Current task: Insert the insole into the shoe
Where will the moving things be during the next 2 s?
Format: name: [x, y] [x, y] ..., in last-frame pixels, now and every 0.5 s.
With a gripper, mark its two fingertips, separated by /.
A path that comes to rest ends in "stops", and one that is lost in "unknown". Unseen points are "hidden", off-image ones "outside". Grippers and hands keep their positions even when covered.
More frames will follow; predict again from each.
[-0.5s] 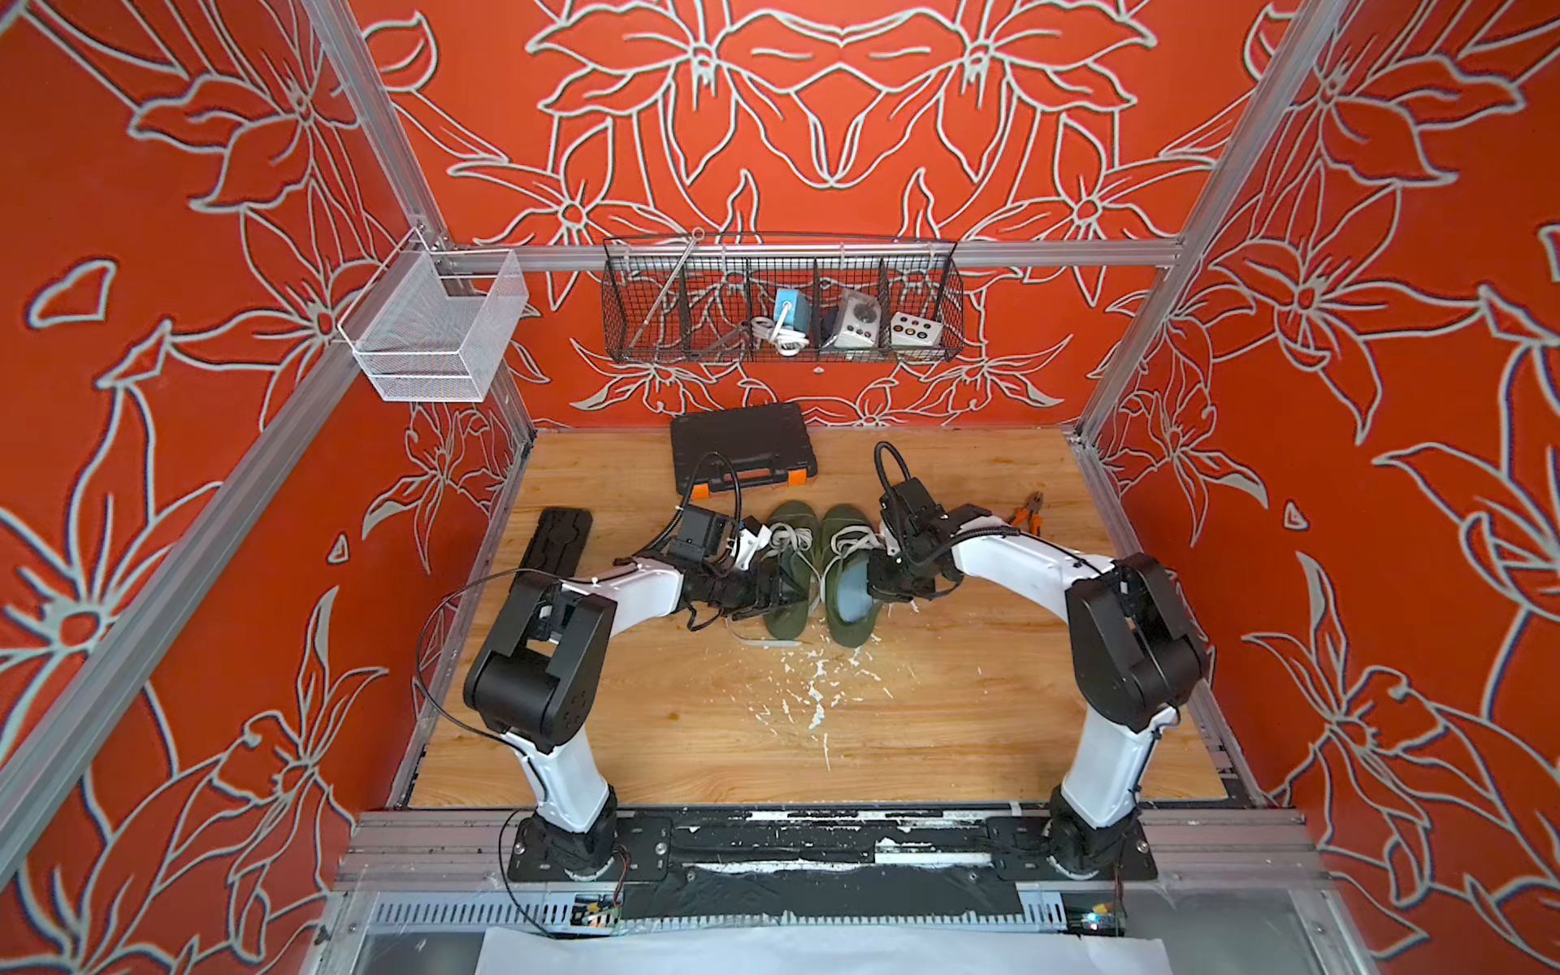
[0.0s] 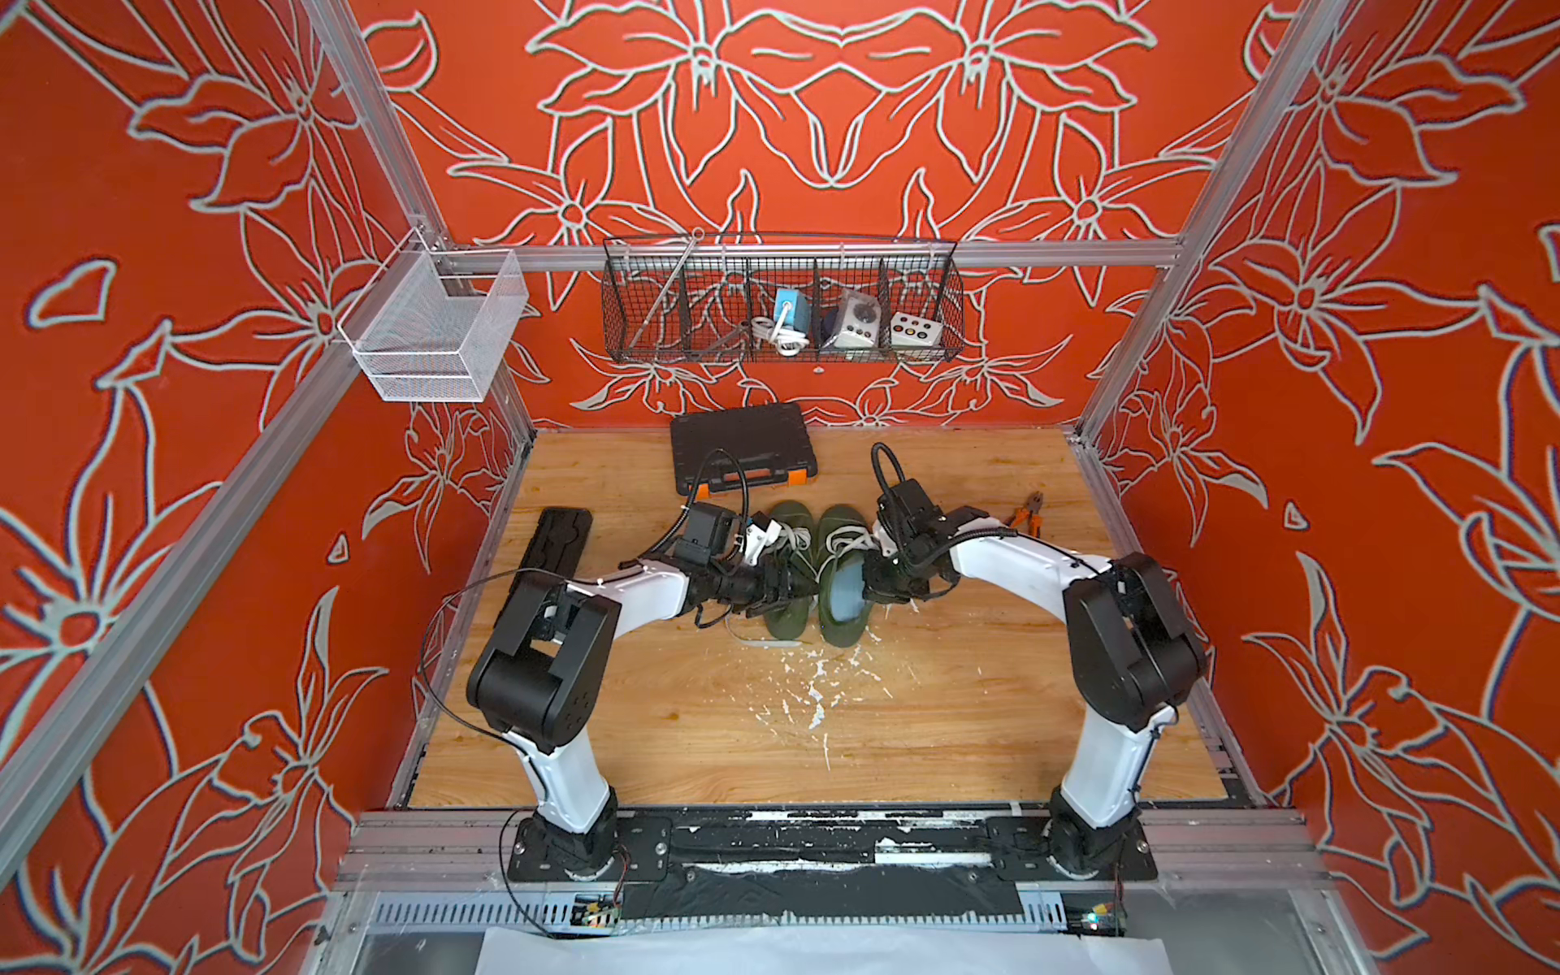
left gripper: [802, 578]/[797, 595] [765, 539]/[760, 563] [665, 568]/[673, 614] stops
right gripper: [863, 578]/[865, 592] [882, 568]/[880, 587] [1007, 573]/[999, 600] [1029, 563]/[1021, 587] [1002, 575]/[997, 602]

